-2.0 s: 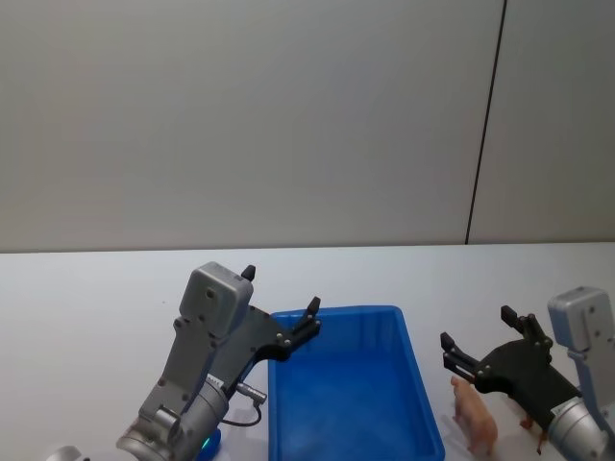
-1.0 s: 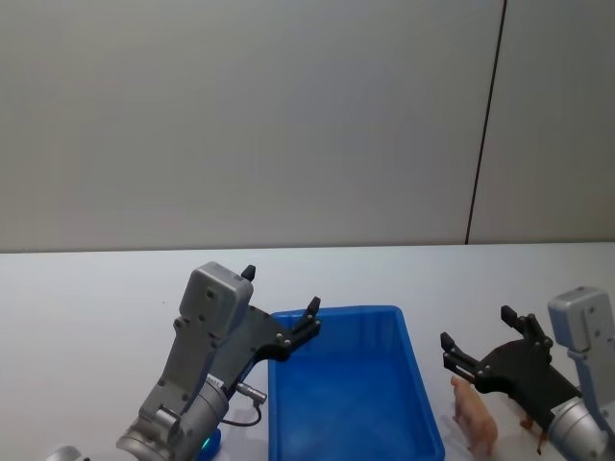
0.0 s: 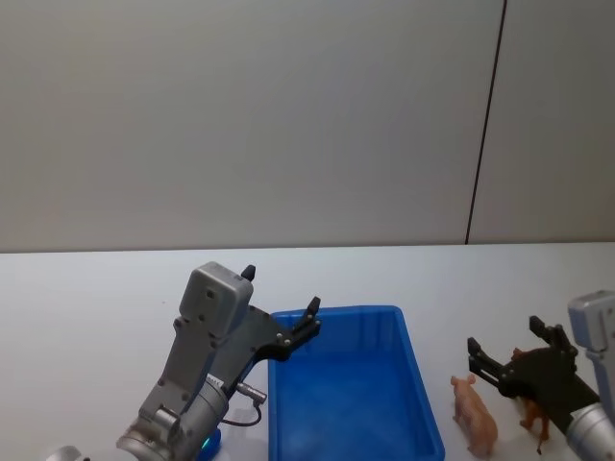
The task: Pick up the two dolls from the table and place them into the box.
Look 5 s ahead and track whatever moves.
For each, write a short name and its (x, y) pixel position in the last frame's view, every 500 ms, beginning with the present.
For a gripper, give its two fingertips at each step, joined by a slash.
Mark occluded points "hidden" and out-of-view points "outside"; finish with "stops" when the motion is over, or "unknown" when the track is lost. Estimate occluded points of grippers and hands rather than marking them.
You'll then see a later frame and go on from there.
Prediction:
brown toy lion: (529, 392) (529, 392) (529, 392) (529, 392) (529, 373) (494, 344) (427, 334) (378, 382) (345, 430) (338, 440) (338, 440)
right gripper: (471, 340)/(533, 319) (487, 364)/(548, 347) (504, 388)/(563, 376) (516, 398)/(552, 390) (523, 382)/(548, 376) (489, 355)/(513, 347) (426, 349)/(447, 335) (376, 347)/(402, 329) (367, 350)/(415, 318) (391, 340)/(446, 308) (430, 345)/(490, 319)

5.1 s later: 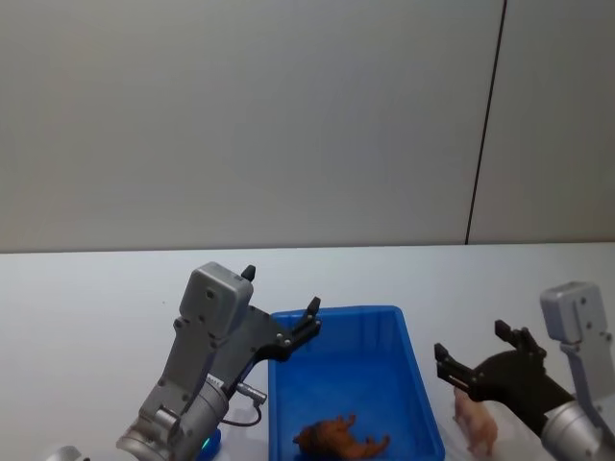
pink toy pig: (475, 415) (475, 415) (475, 415) (471, 396) (466, 372) (452, 348) (394, 345) (330, 397) stops
left gripper: (251, 268)/(316, 300) (251, 268)/(316, 300) (251, 268)/(316, 300) (251, 268)/(316, 300) (251, 268)/(316, 300) (251, 268)/(316, 300) (251, 268)/(316, 300) (251, 268)/(316, 300) (249, 269)/(314, 300) (240, 273)/(306, 303) (210, 297)/(277, 325)
right gripper: (438, 347)/(499, 323) (449, 374)/(508, 353) (439, 403)/(493, 383) (441, 391)/(486, 374) (446, 369)/(480, 354) (440, 348)/(465, 335) (397, 337)/(425, 318) (387, 340)/(436, 313) (424, 339)/(483, 317) (454, 342)/(515, 325) (461, 344)/(523, 327)

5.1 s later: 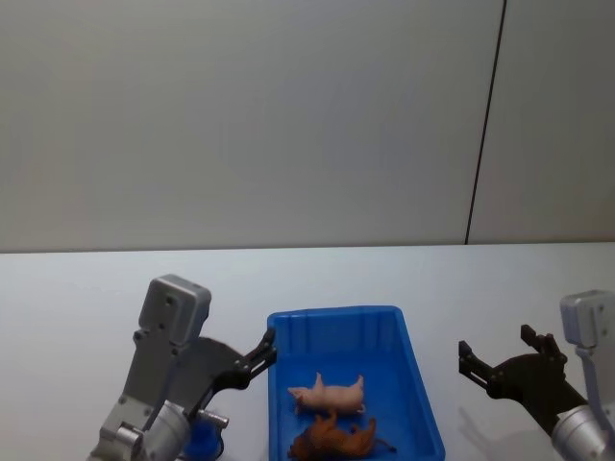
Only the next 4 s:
rounded blue toy: (201, 438) (201, 438) (201, 438) (201, 438) (200, 437) (200, 419) (215, 376) (260, 369) (309, 411)
left gripper: (204, 302)/(271, 329) (189, 335)/(255, 358) (178, 367)/(242, 385) (176, 390)/(232, 405) (184, 405)/(222, 414) (192, 393)/(215, 399) (210, 351)/(230, 357) (251, 314)/(273, 325) (288, 295)/(320, 316)

